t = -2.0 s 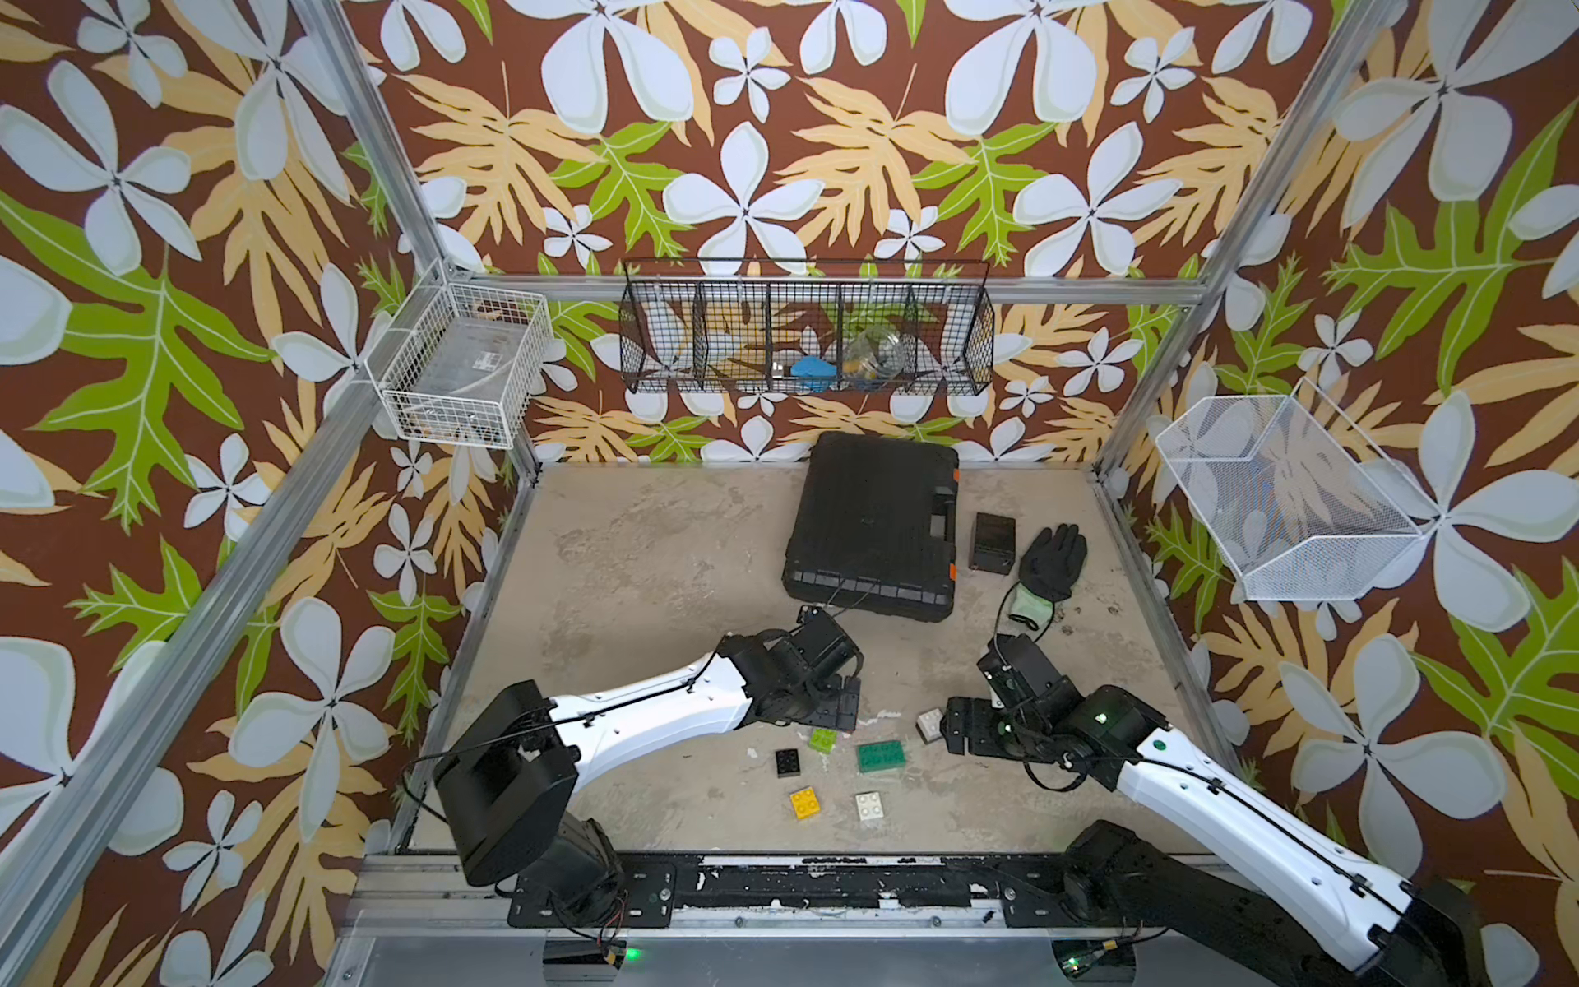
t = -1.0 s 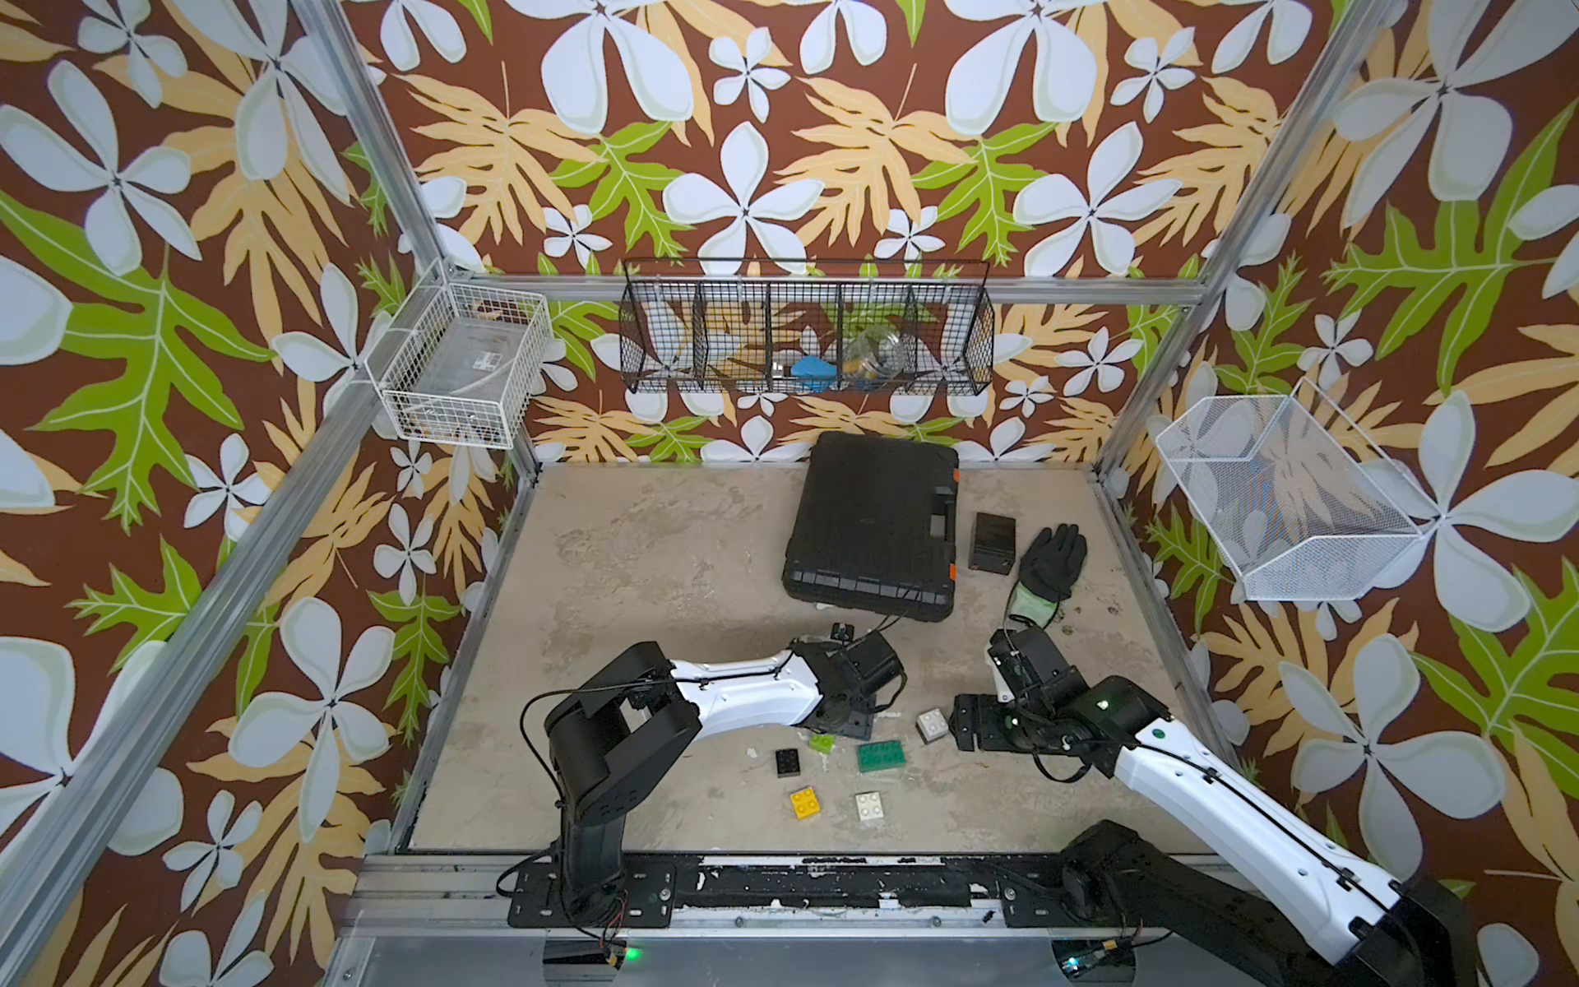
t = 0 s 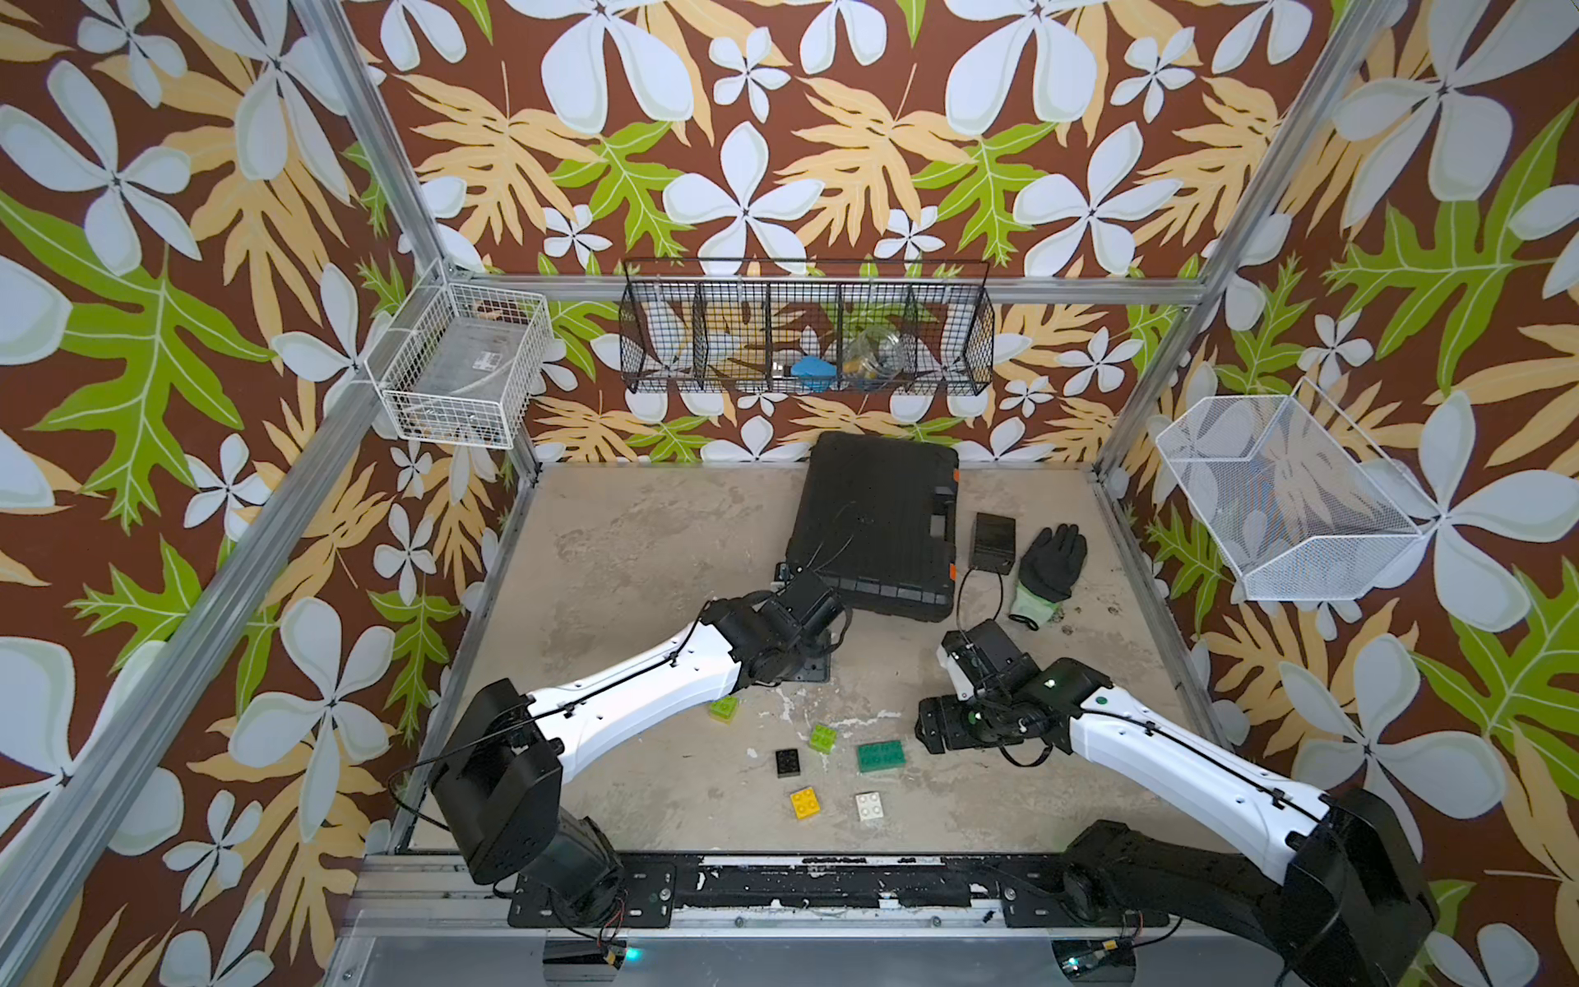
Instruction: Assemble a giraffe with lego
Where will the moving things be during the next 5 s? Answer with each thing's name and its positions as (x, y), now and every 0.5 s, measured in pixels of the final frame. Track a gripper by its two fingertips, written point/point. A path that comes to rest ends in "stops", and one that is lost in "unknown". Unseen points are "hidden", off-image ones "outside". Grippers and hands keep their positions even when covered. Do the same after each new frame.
small white lego brick: (930, 725) hidden hidden hidden hidden (832, 693) stops
robot's left gripper: (777, 655)/(821, 657) (762, 652)/(807, 652) (735, 658)/(780, 655) (706, 671)/(751, 666) (703, 686)/(748, 686) (708, 688)/(751, 695) (716, 692)/(758, 702) (716, 691)/(757, 702) (716, 689)/(757, 700) (718, 693)/(759, 703) (716, 673)/(759, 677)
robot's right gripper: (917, 733)/(969, 727) (916, 731)/(953, 725) (915, 722)/(935, 719) (839, 696)/(858, 690) (818, 696)/(839, 689) (818, 678)/(863, 664) (861, 664)/(908, 659) stops

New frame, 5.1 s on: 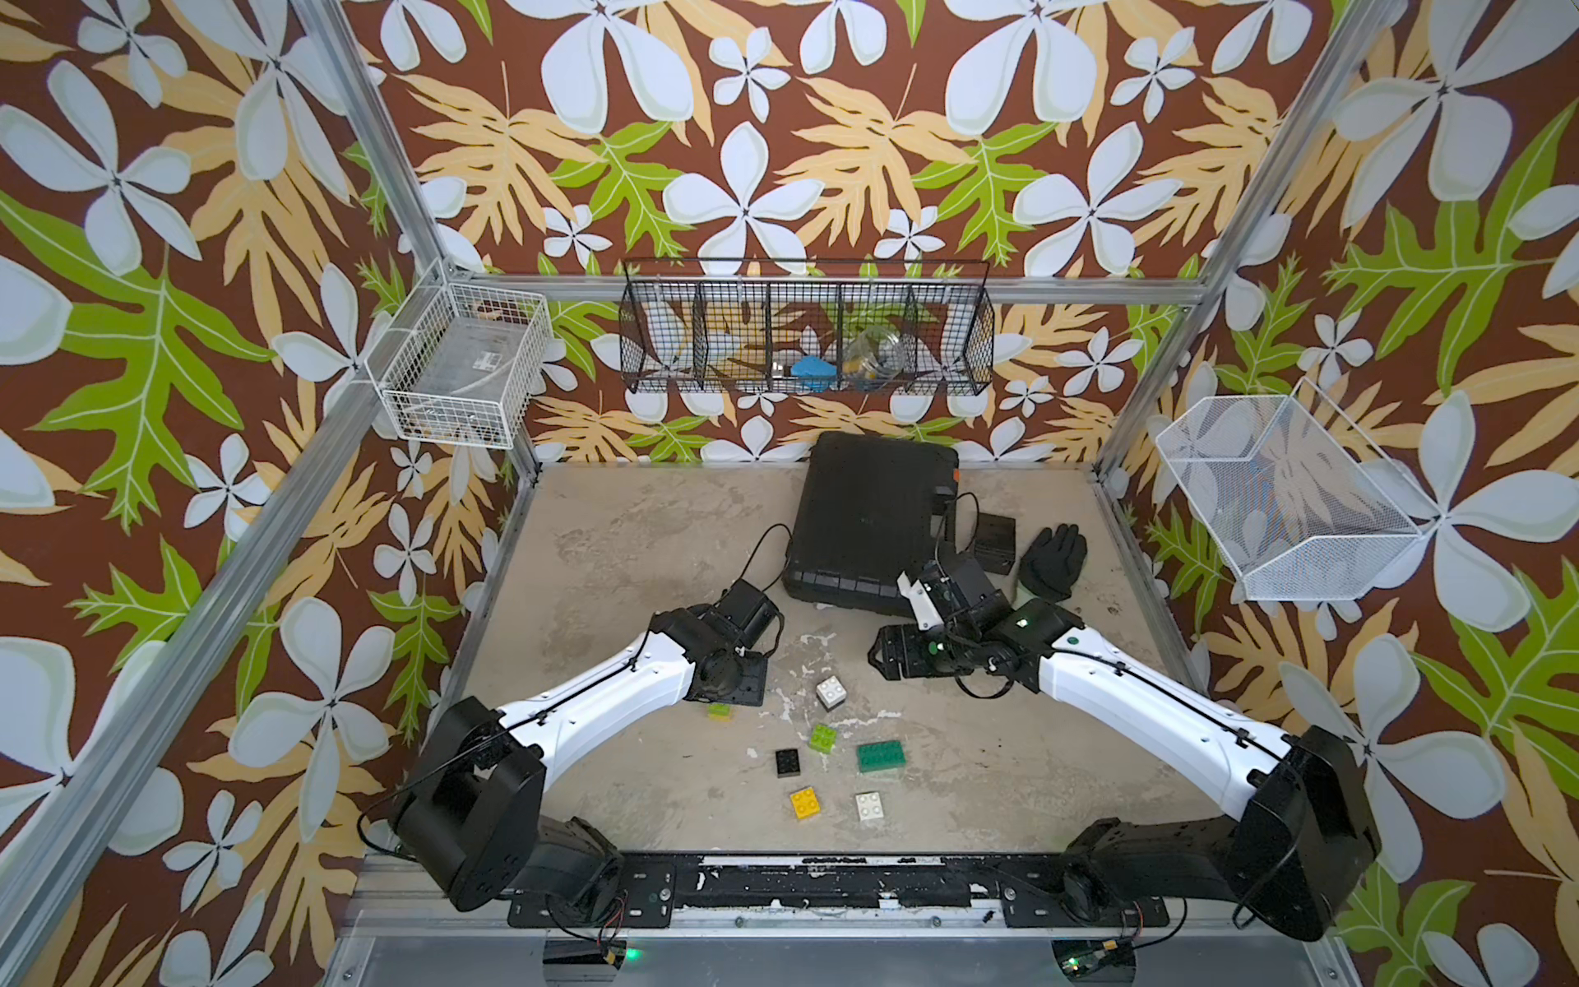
lime and yellow lego stack: (720, 706) (740, 713) (757, 688) (767, 679) (781, 673) (793, 677) (778, 693) (760, 697) (738, 688) (750, 687) (763, 686)
red lego brick: hidden hidden hidden hidden (787, 654) (793, 660) (779, 676) (770, 681) hidden hidden hidden
robot's left gripper: (712, 683)/(754, 687) (729, 692)/(770, 688) (744, 671)/(784, 661) (757, 659)/(795, 645) (764, 656)/(800, 638) (779, 651)/(816, 638) (754, 667)/(793, 657) (746, 659)/(782, 639) (724, 672)/(764, 659) (734, 671)/(776, 663) (737, 653)/(791, 641)
robot's right gripper: (870, 658)/(916, 655) (872, 665)/(919, 662) (837, 711)/(879, 703) (816, 709)/(853, 699) (835, 706)/(871, 681) (815, 696)/(848, 661) (824, 706)/(848, 679) (812, 739)/(844, 702) (818, 730)/(852, 695) (847, 705)/(884, 678) (852, 701)/(890, 676)

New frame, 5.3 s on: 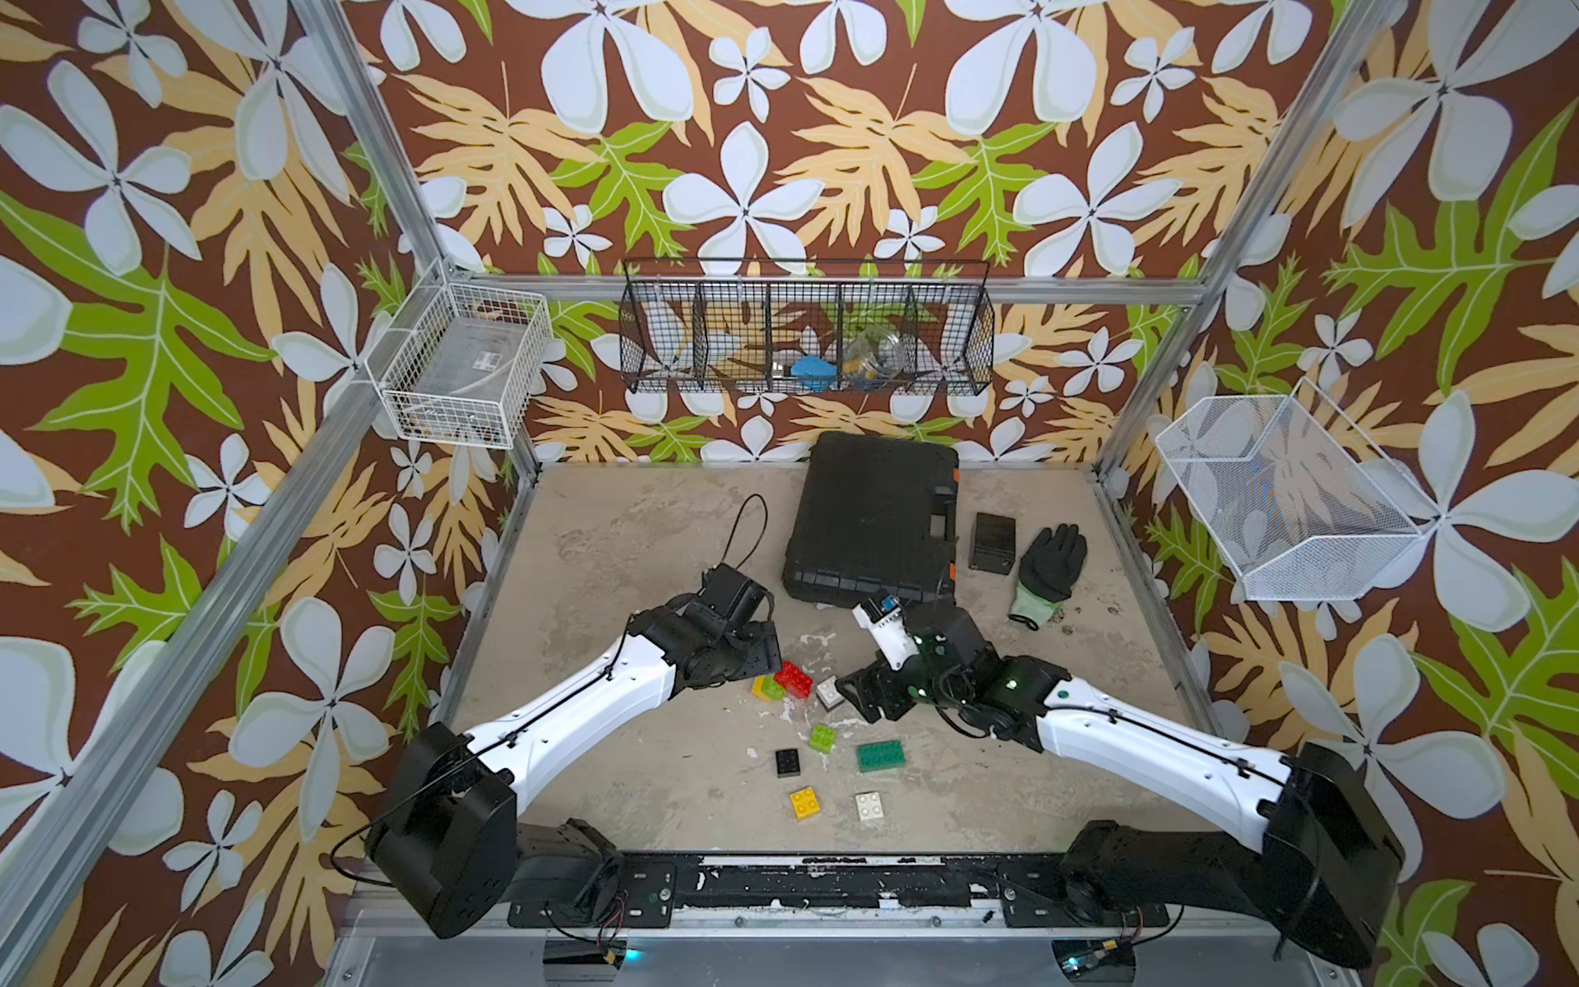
red lego brick: (792, 679) (791, 678) (789, 676) (787, 676) (787, 677) (803, 668) (833, 649) (864, 631) (889, 682) stops
robot's left gripper: (724, 664)/(776, 652) (717, 702)/(767, 691) (731, 698)/(779, 689) (731, 693)/(774, 684) (736, 694)/(778, 686) (731, 697)/(769, 688) (734, 674)/(773, 665) (735, 671)/(778, 666) (742, 673)/(785, 669) stops
robot's right gripper: (837, 684)/(876, 657) (815, 682)/(843, 647) (791, 696)/(815, 659) (787, 693)/(805, 664) (782, 686)/(792, 670) (781, 683)/(789, 667) (808, 632)/(820, 618) (850, 627)/(866, 619) (879, 674)/(897, 669) (874, 686)/(892, 680) (873, 666)/(909, 655)

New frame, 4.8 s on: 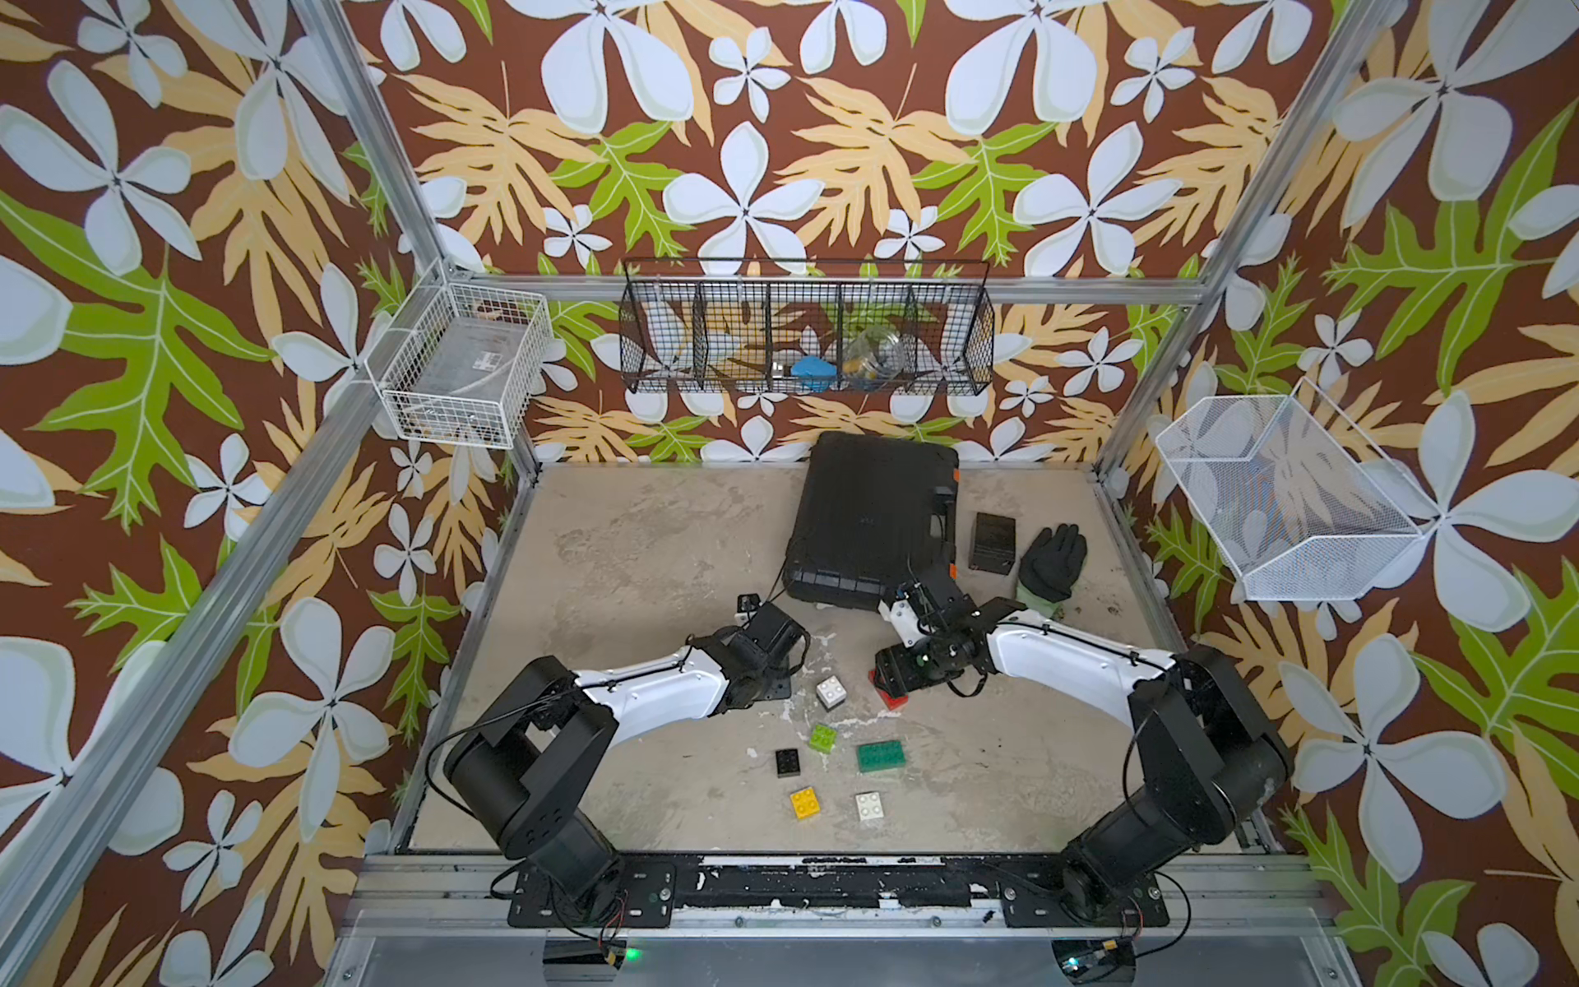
lime and yellow lego stack: hidden hidden hidden (755, 721) (737, 741) (739, 731) (756, 683) (782, 665) stops
robot's left gripper: (748, 677)/(781, 674) (758, 663)/(778, 662) (757, 661)/(778, 666) (750, 712)/(772, 717) (732, 737)/(755, 742) (738, 724)/(761, 728) (759, 670)/(776, 655) (782, 661)/(792, 642) stops
robot's right gripper: (876, 682)/(911, 671) (881, 662)/(918, 653) (890, 635)/(927, 628) (896, 639)/(933, 632) (893, 646)/(928, 638) (901, 653)/(937, 640) (871, 675)/(917, 639) (812, 722)/(852, 666) (789, 702)/(816, 658) (773, 708)/(795, 666) (776, 686)/(787, 666)

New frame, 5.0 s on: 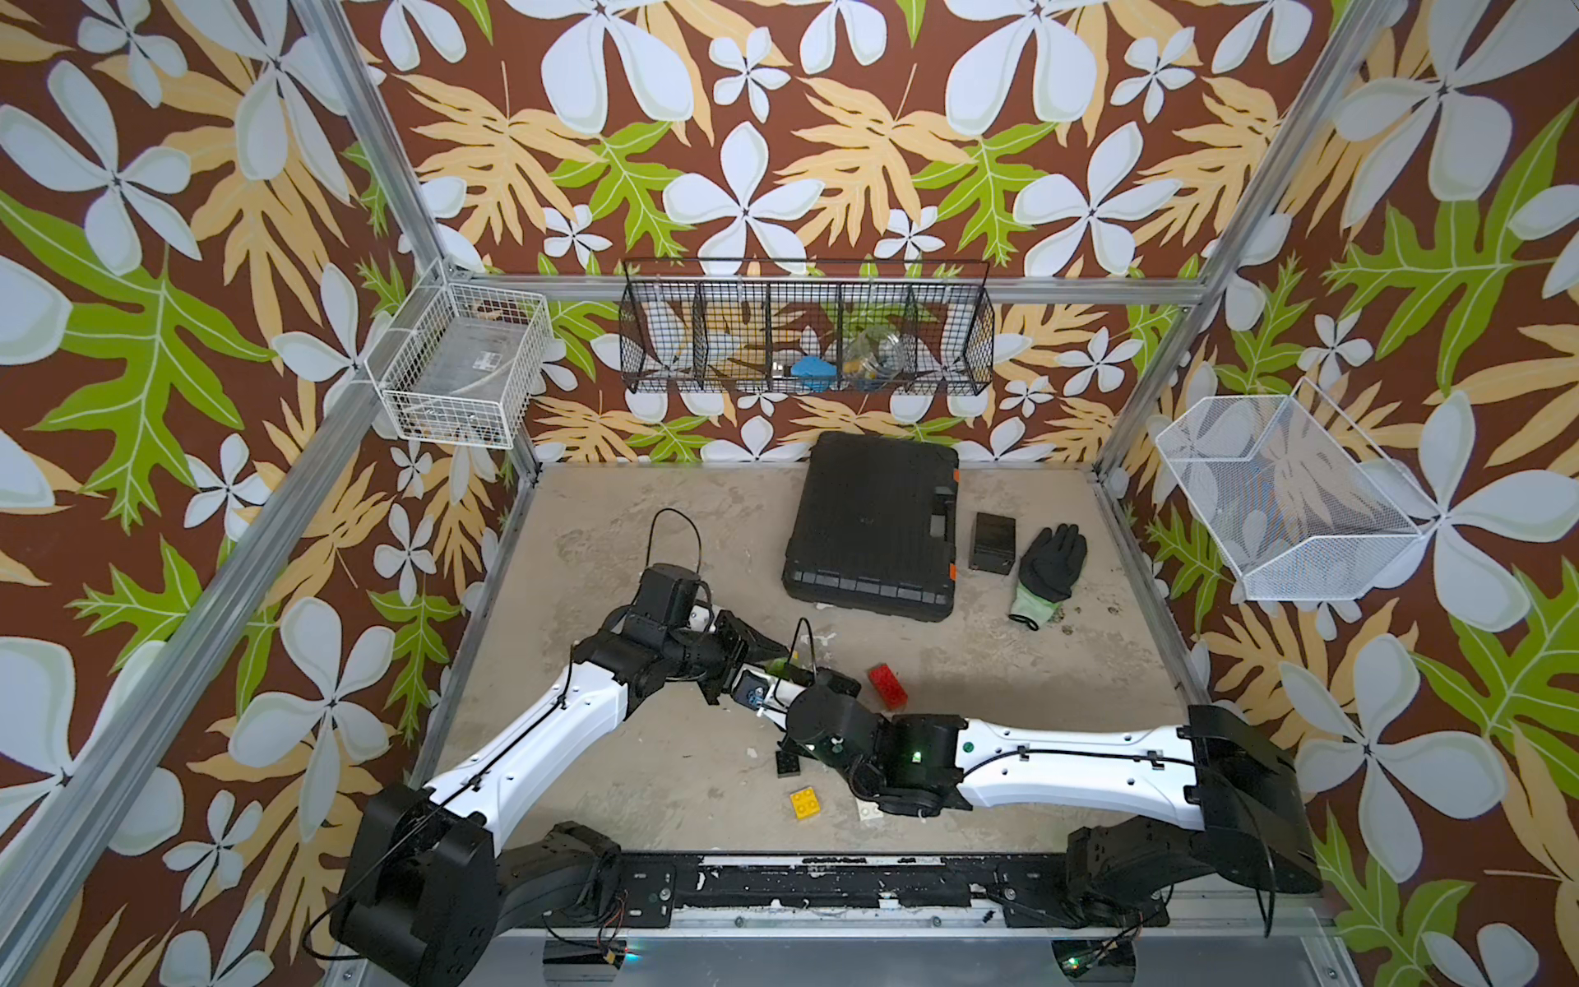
lime and yellow lego stack: (777, 666) (772, 666) (767, 666) (762, 666) (729, 681) (753, 695) (782, 675) (789, 670) (789, 667) (790, 662) (817, 645)
robot's left gripper: (778, 671)/(787, 651) (777, 667)/(786, 646) (773, 662)/(781, 642) (764, 668)/(776, 648) (728, 675)/(746, 662) (741, 708)/(756, 692) (782, 668)/(792, 648) (788, 672)/(797, 652) (789, 669)/(799, 649) (789, 668)/(798, 647) (787, 667)/(804, 624)
robot's right gripper: (776, 686)/(787, 666) (774, 692)/(791, 662) (777, 673)/(785, 659) (800, 665)/(809, 652) (847, 649)/(860, 637) (853, 654)/(890, 624) (826, 698)/(848, 650) (799, 695)/(813, 651) (788, 680)/(801, 647) (787, 674)/(792, 657) (821, 656)/(826, 646)

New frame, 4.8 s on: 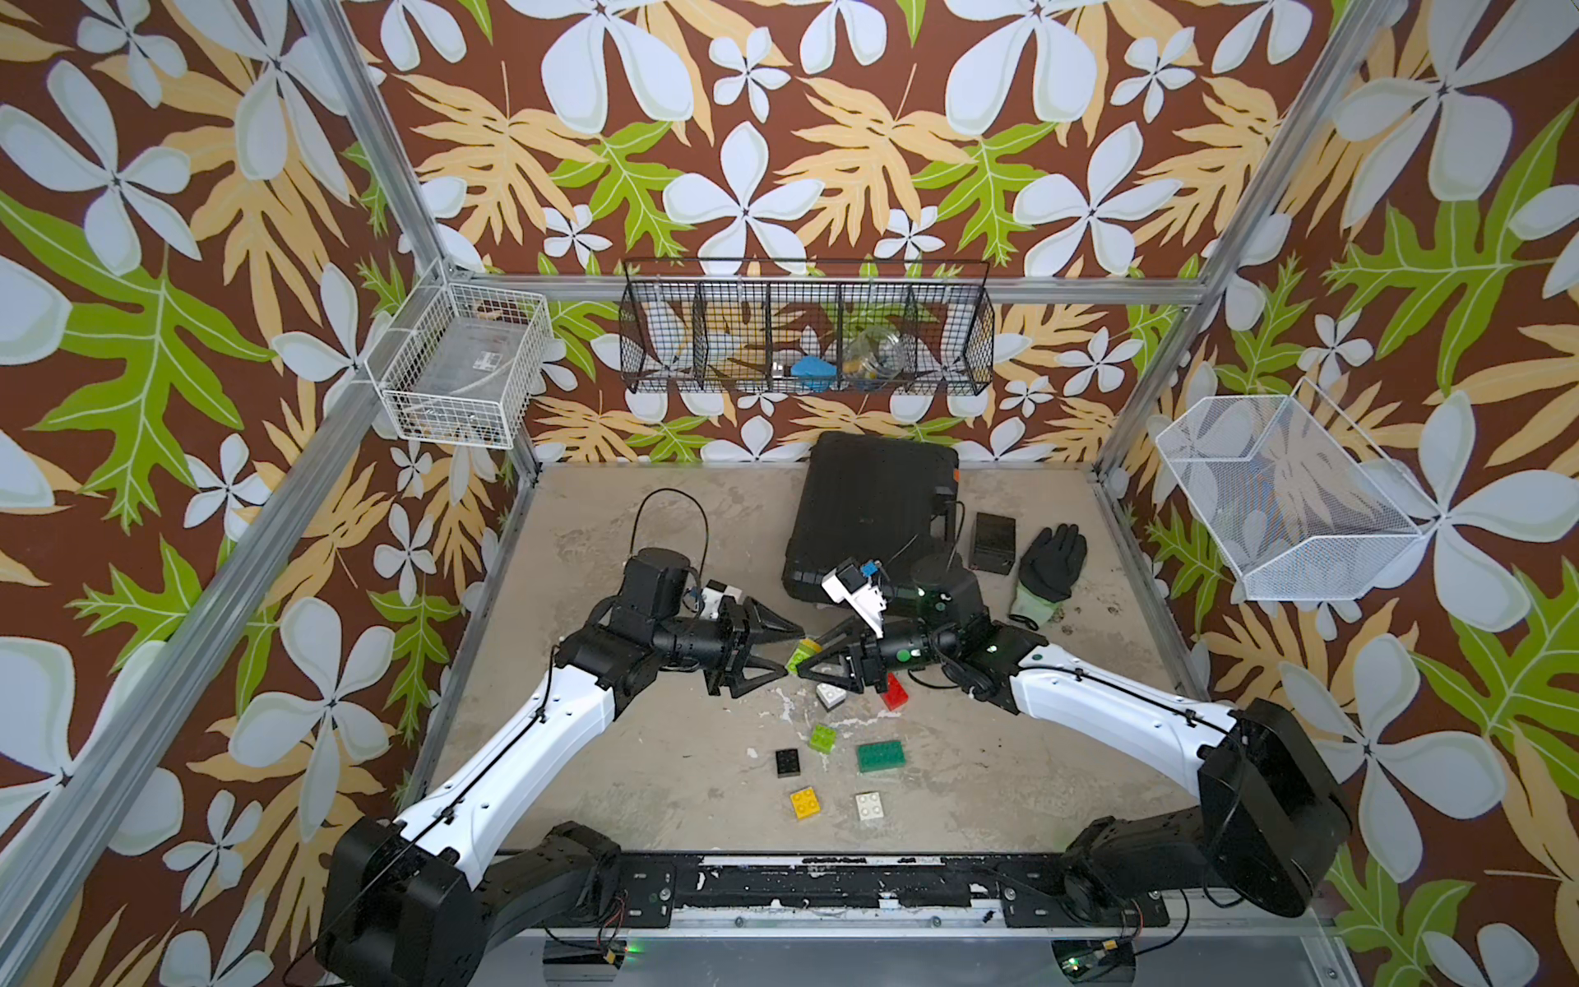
lime and yellow lego stack: (802, 656) (849, 622) (856, 597) (838, 590) (823, 586) (824, 587) (824, 587) (824, 600) (786, 642) (769, 670) (772, 691)
robot's left gripper: (788, 668)/(803, 631) (764, 617)/(811, 612) (747, 585)/(804, 614) (804, 584)/(854, 624) (804, 575)/(850, 607) (814, 579)/(847, 602) (823, 582)/(846, 599) (817, 592)/(839, 608) (764, 648)/(787, 655) (753, 666)/(774, 670) (754, 682)/(775, 686)
robot's right gripper: (800, 670)/(804, 655) (851, 626)/(853, 630) (858, 586)/(852, 607) (832, 574)/(822, 598) (828, 575)/(818, 599) (831, 583)/(821, 607) (834, 582)/(823, 606) (857, 568)/(841, 623) (912, 633)/(952, 659) (899, 683)/(953, 682) (900, 690)/(953, 687)

